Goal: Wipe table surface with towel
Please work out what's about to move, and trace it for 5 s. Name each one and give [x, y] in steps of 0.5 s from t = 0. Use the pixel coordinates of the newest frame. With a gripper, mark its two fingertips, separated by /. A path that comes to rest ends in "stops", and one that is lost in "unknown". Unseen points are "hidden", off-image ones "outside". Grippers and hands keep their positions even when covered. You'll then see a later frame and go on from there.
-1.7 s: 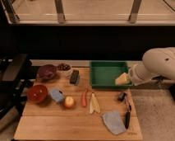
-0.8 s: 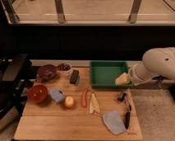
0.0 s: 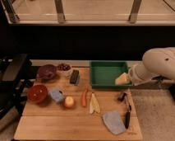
robot's right gripper: [118, 83]/[136, 83] [118, 83]/[136, 83] [116, 86]/[134, 85] [118, 98]/[136, 97] [117, 111]/[135, 111] [117, 114]/[135, 114] [111, 116]/[129, 115] [110, 117]/[126, 115] [110, 118]/[126, 118] [114, 122]/[121, 121] [117, 123]/[118, 123]

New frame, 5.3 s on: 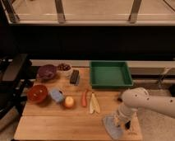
grey-blue towel: [113, 127] [111, 122] [107, 125] [111, 127] [112, 121] [107, 119] [107, 128] [113, 123] [109, 120] [104, 119] [112, 126]
robot's right gripper: [117, 124]/[118, 124] [115, 115]/[116, 115] [110, 118]/[111, 118] [115, 127]/[116, 127] [118, 118]/[119, 117] [110, 115]/[111, 115] [111, 126]/[113, 126] [117, 121]/[118, 121] [111, 109]/[112, 109] [107, 115]/[108, 115] [115, 123]/[116, 123]

